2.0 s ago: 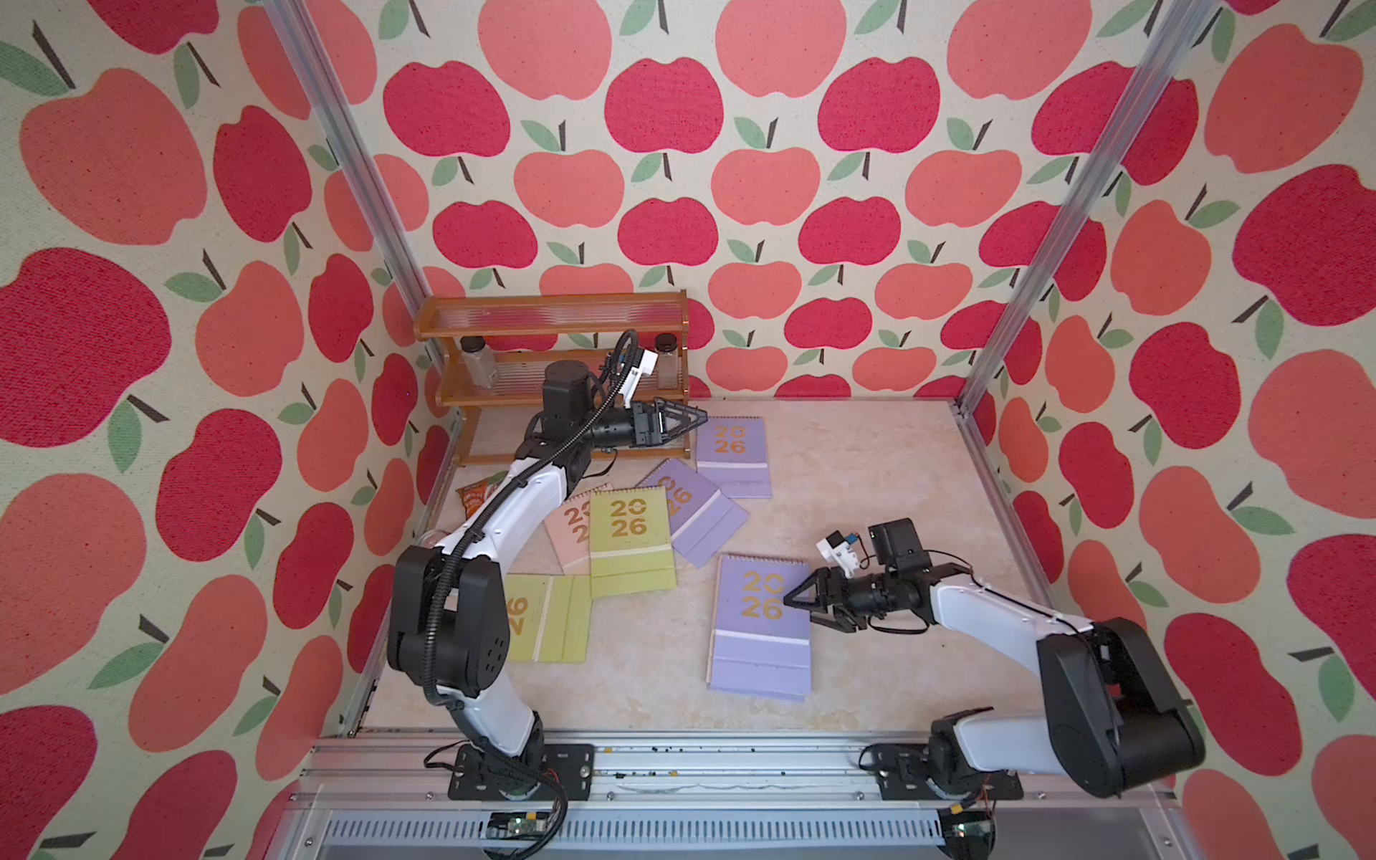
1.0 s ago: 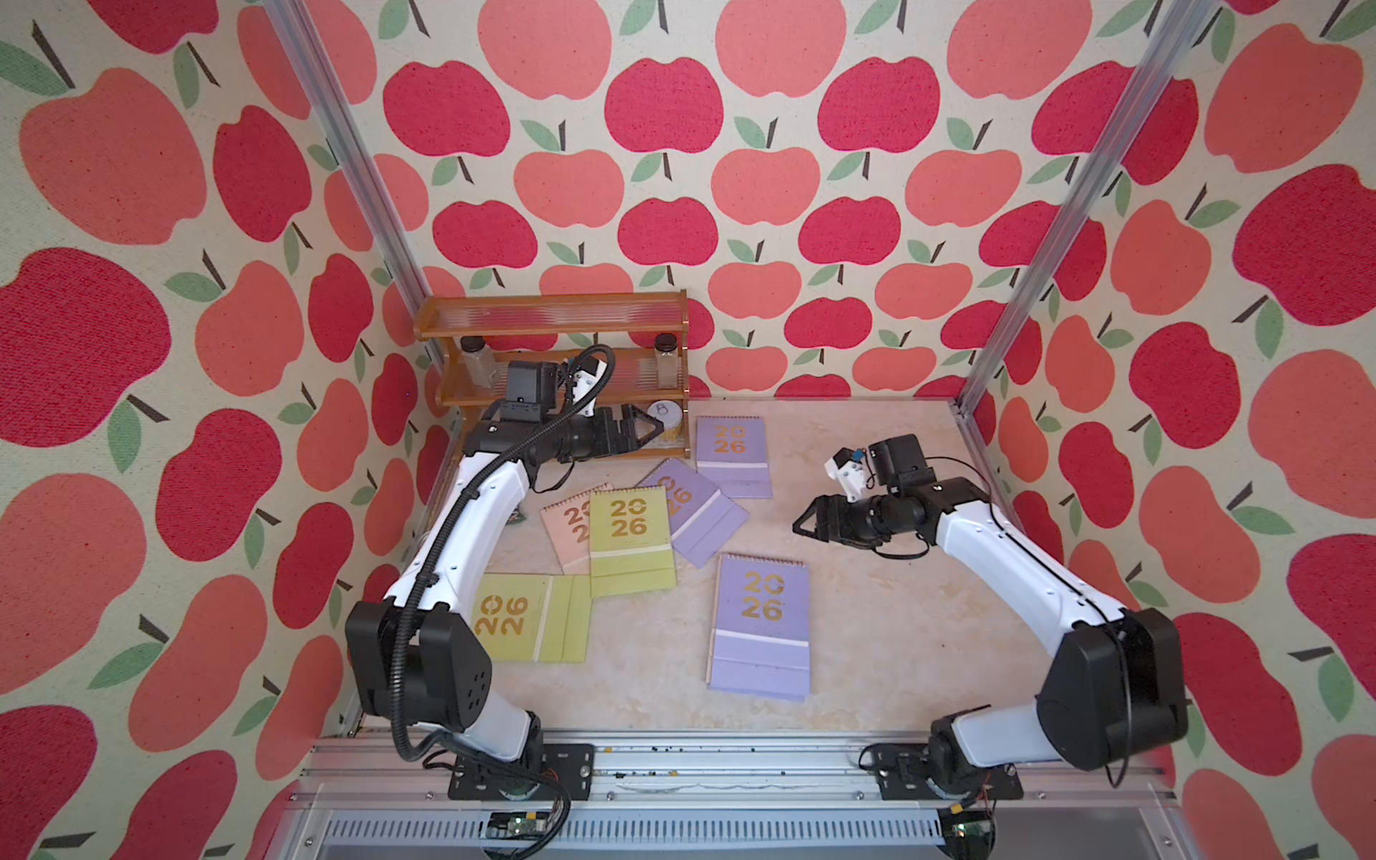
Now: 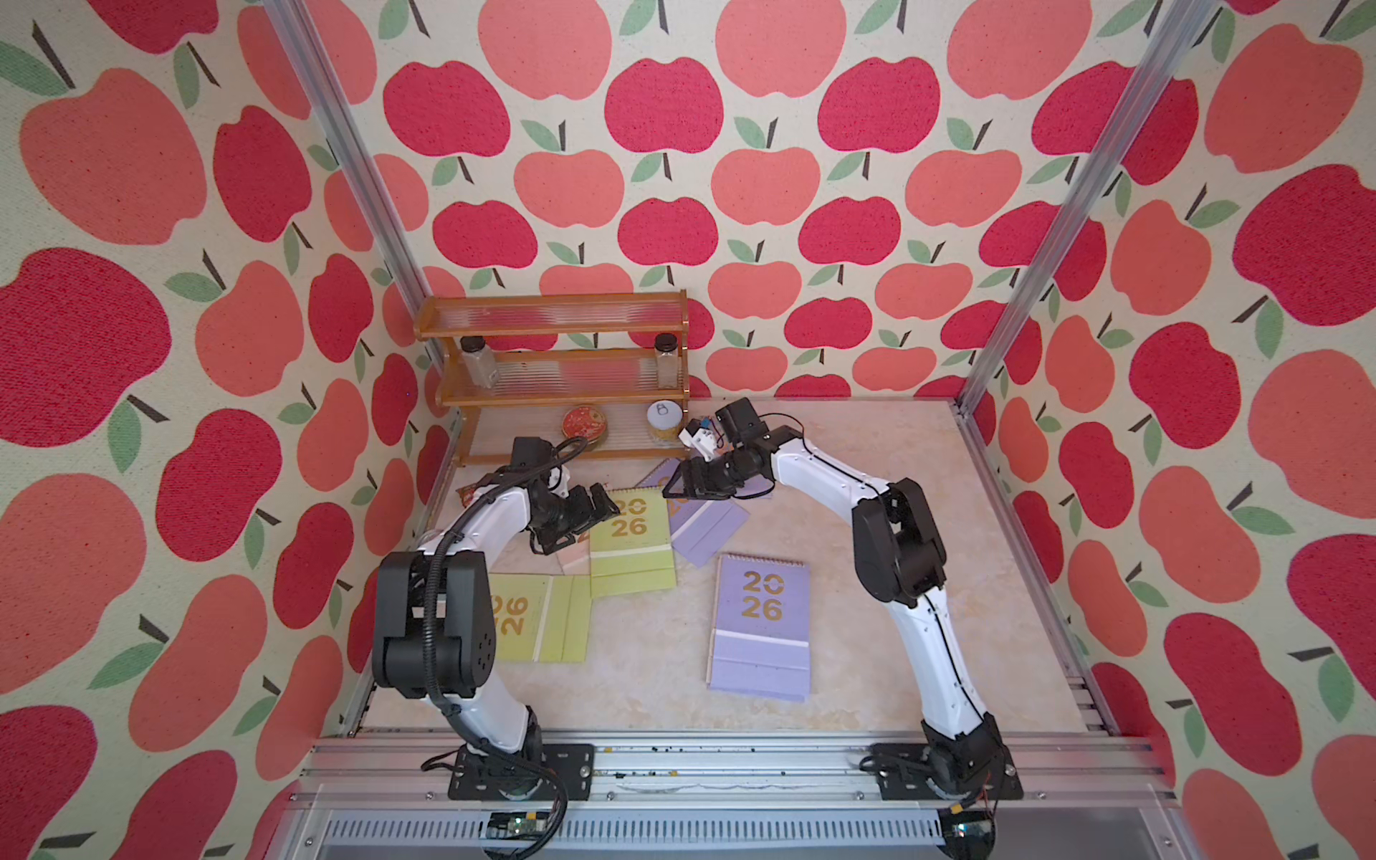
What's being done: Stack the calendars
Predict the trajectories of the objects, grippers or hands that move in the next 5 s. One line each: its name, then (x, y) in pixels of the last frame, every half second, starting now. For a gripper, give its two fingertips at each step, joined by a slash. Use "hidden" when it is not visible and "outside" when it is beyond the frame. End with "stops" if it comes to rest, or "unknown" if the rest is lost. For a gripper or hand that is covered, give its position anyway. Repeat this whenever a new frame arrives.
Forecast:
green 2026 calendar: (632, 540) (635, 540) (636, 539) (640, 537) (642, 533) (639, 530) (642, 531) (646, 532) (646, 519) (654, 482) (684, 474)
robot's left gripper: (575, 539)/(616, 513) (587, 545)/(625, 520) (595, 544)/(632, 518) (602, 539)/(632, 516) (622, 520)/(645, 501) (626, 514)/(643, 500) (616, 513)/(631, 500) (622, 509)/(628, 504) (622, 502)/(625, 500) (622, 450)/(625, 449) (662, 449)/(664, 448)
robot's right gripper: (665, 493)/(687, 495) (656, 510)/(679, 512) (651, 513)/(669, 516) (663, 507)/(673, 511) (659, 511)/(670, 516) (658, 517)/(668, 522) (660, 517)/(670, 522) (660, 517)/(670, 522) (665, 509)/(676, 514) (717, 436)/(730, 438) (782, 447)/(792, 449)

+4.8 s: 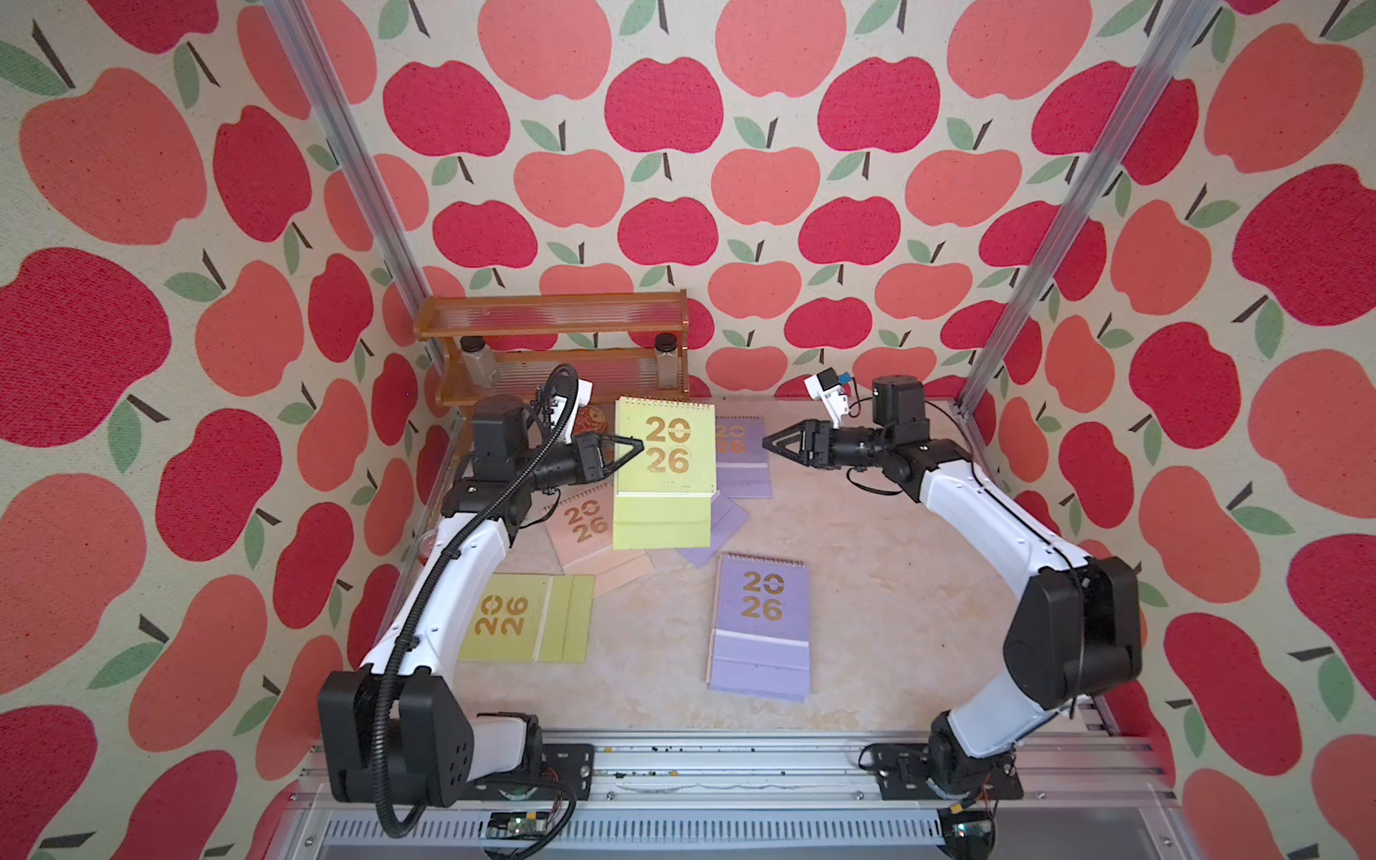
green 2026 calendar: (664, 473) (707, 475) (729, 483) (734, 487) (745, 518) (762, 574) (765, 602) (764, 611) stops
robot's left gripper: (637, 446)/(639, 446) (681, 447)/(683, 447) (706, 453)/(707, 453) (711, 451)/(712, 451) (678, 449)/(693, 443) (650, 444)/(667, 439) (649, 449)/(667, 443) (650, 450)/(668, 444) (653, 453)/(671, 447) stops
robot's right gripper: (763, 442)/(776, 446) (783, 454)/(788, 454) (769, 458)/(771, 454) (762, 457)/(762, 456) (767, 484)/(768, 485) (786, 540)/(787, 543) (785, 573)/(786, 576) (784, 582)/(786, 585) (784, 584)/(786, 587) (784, 587)/(787, 591) (785, 590)/(791, 596)

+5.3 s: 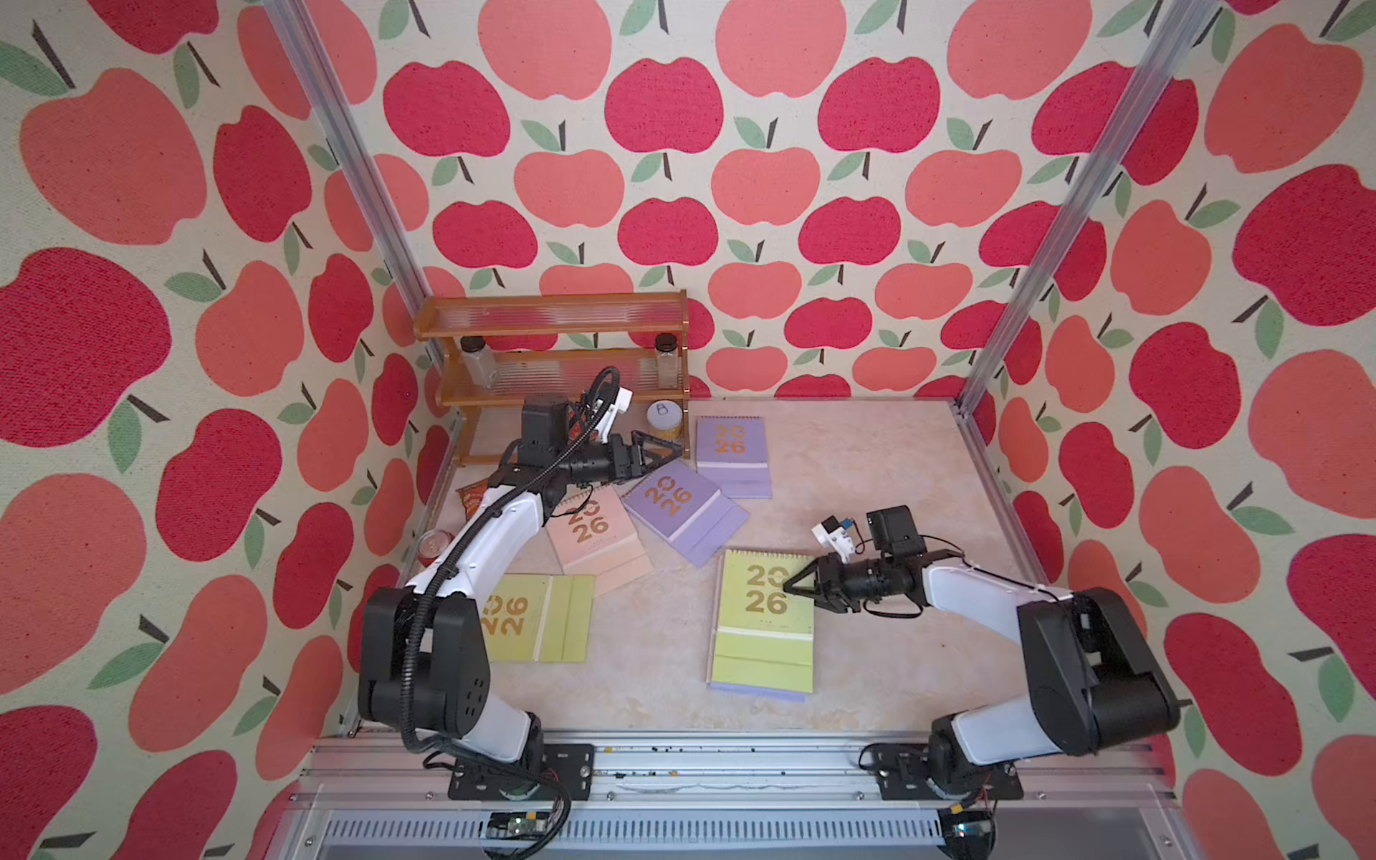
robot's left gripper: (661, 458)/(679, 451) (663, 460)/(680, 452) (662, 459)/(681, 451) (639, 454)/(667, 442) (560, 496)/(605, 470) (542, 531)/(581, 496) (544, 548)/(581, 514) (551, 555)/(585, 523) (555, 549)/(588, 518) (556, 547)/(589, 516) (563, 541)/(595, 511)
robot's right gripper: (785, 588)/(794, 596) (787, 587)/(802, 597) (791, 587)/(813, 597) (816, 566)/(847, 570) (721, 503)/(747, 494) (645, 484)/(667, 477) (624, 513)/(646, 507) (618, 516)/(640, 511) (611, 530)/(632, 524) (614, 527)/(632, 524) (624, 523)/(639, 525)

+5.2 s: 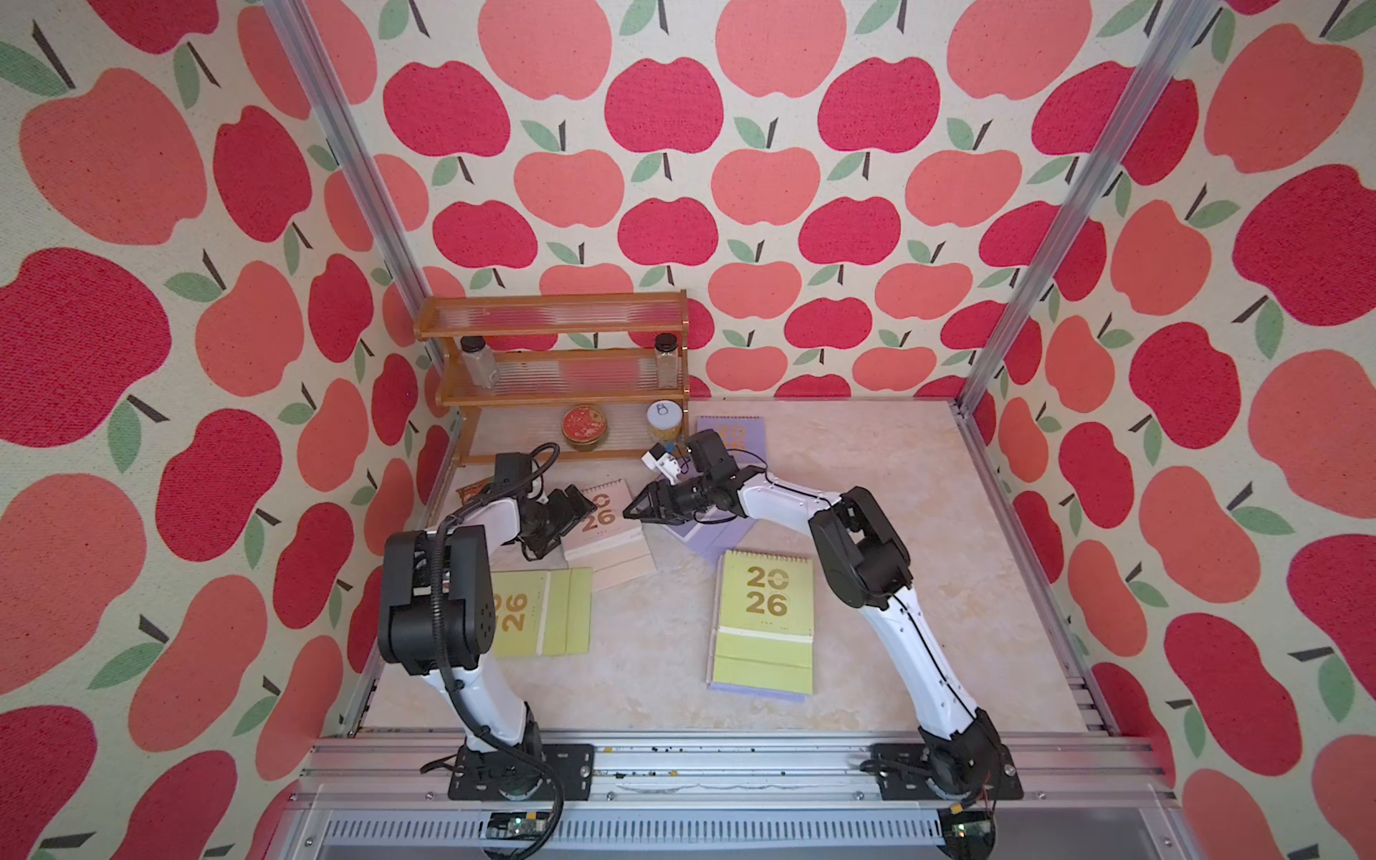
pink 2026 calendar: (604, 535) (606, 535) (606, 535) (606, 535) (605, 534) (604, 529) (602, 527) (612, 525) (640, 503) (670, 480) (699, 457)
robot's left gripper: (563, 540)/(595, 510) (564, 539)/(595, 510) (564, 539)/(595, 510) (564, 539)/(595, 510) (563, 539)/(594, 510) (565, 538)/(596, 509) (568, 537)/(599, 508) (571, 544)/(602, 514) (576, 498)/(604, 471) (594, 470)/(619, 450) (634, 458)/(656, 446)
robot's right gripper: (624, 514)/(637, 519) (628, 516)/(646, 519) (631, 528)/(652, 527) (620, 528)/(642, 529) (624, 522)/(641, 528) (618, 514)/(631, 522) (621, 514)/(627, 517) (630, 513)/(632, 514) (669, 478)/(672, 478) (720, 454)/(723, 454) (733, 451)/(733, 453)

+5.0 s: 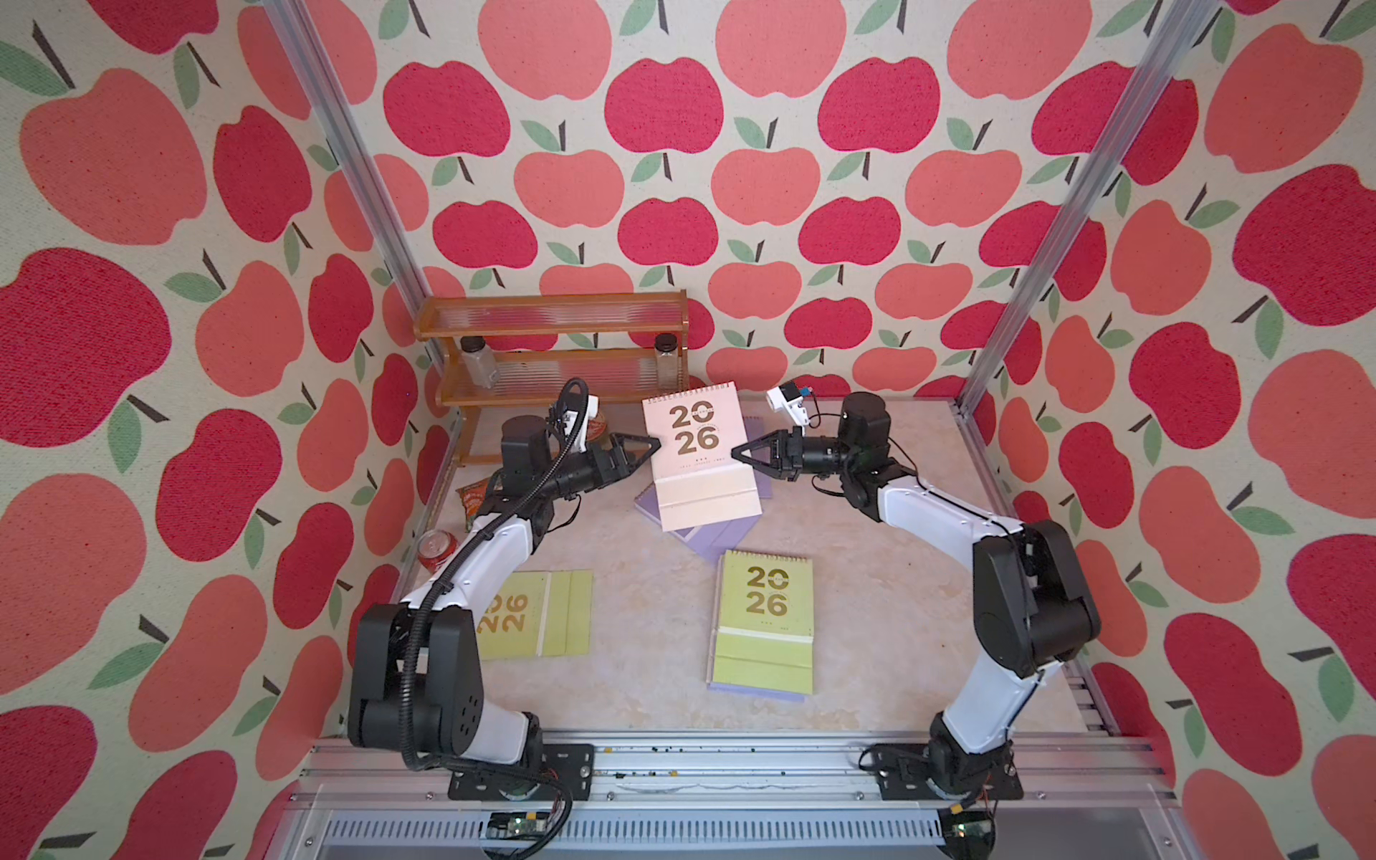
pink 2026 calendar: (701, 456) (697, 470) (698, 476) (707, 484) (722, 492) (725, 494) (746, 518) (756, 558) (767, 598) (770, 608) (769, 611)
robot's left gripper: (635, 456)/(657, 444) (645, 443)/(660, 434) (660, 440)/(661, 439) (675, 441)/(676, 441) (696, 449)/(697, 449) (698, 450)/(700, 450) (683, 452)/(693, 448) stops
robot's right gripper: (734, 452)/(734, 454) (729, 467)/(729, 469) (728, 473)/(729, 476) (761, 465)/(764, 466) (756, 478)/(758, 478) (750, 476)/(750, 476) (770, 497)/(770, 499) (793, 561)/(795, 564) (792, 584)/(794, 587) stops

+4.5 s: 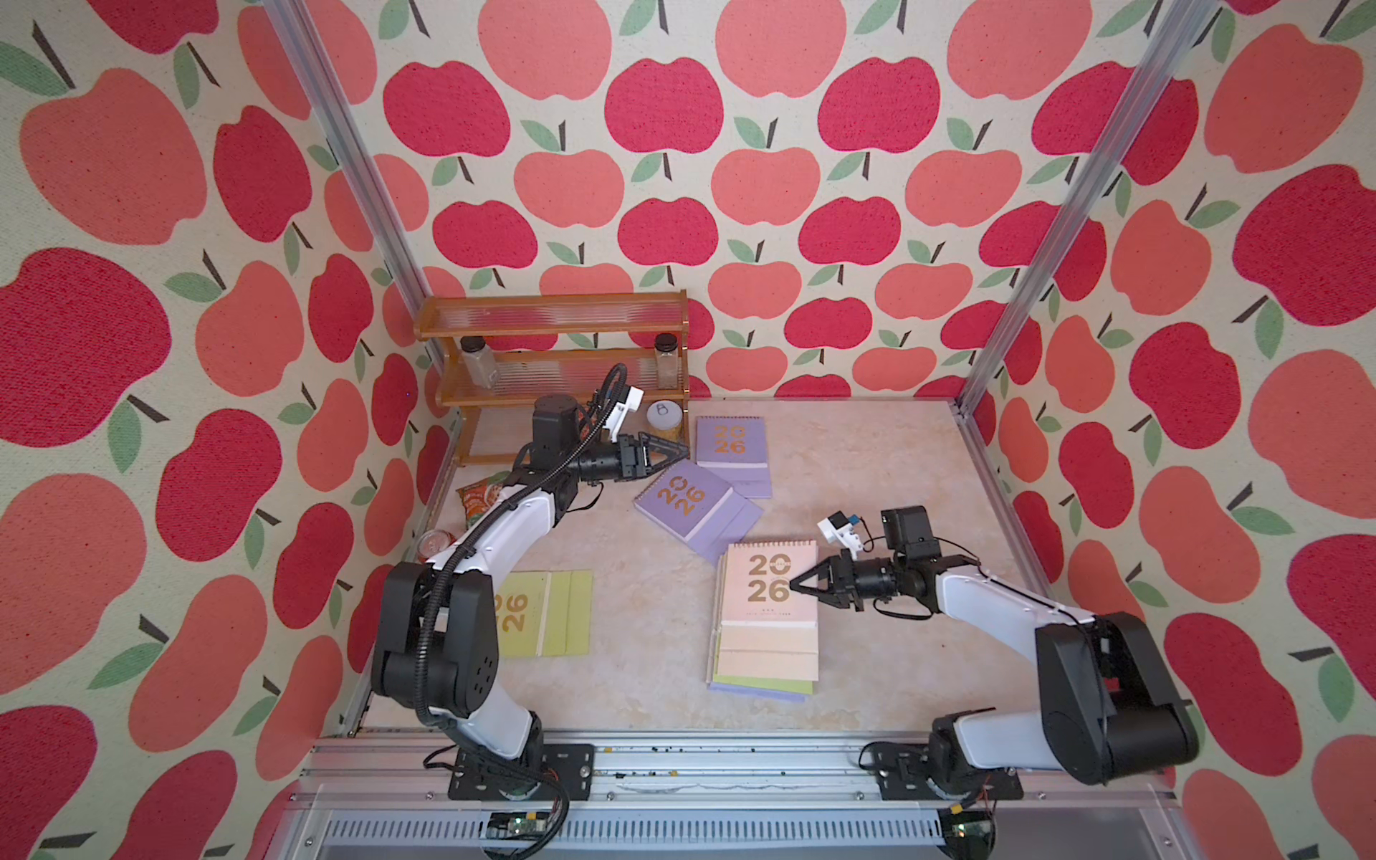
robot's left gripper: (676, 455)/(686, 451) (678, 456)/(688, 453) (678, 456)/(688, 453) (678, 457)/(688, 453) (677, 460)/(688, 457) (665, 469)/(687, 458) (655, 514)/(687, 489) (662, 538)/(693, 505) stops
robot's right gripper: (792, 585)/(793, 588) (790, 587)/(792, 590) (788, 592)/(794, 598) (786, 589)/(801, 598) (793, 590)/(822, 600) (800, 528)/(835, 530) (754, 457)/(782, 455) (733, 462)/(756, 461) (717, 477)/(739, 474) (705, 494)/(723, 489) (711, 496)/(724, 494)

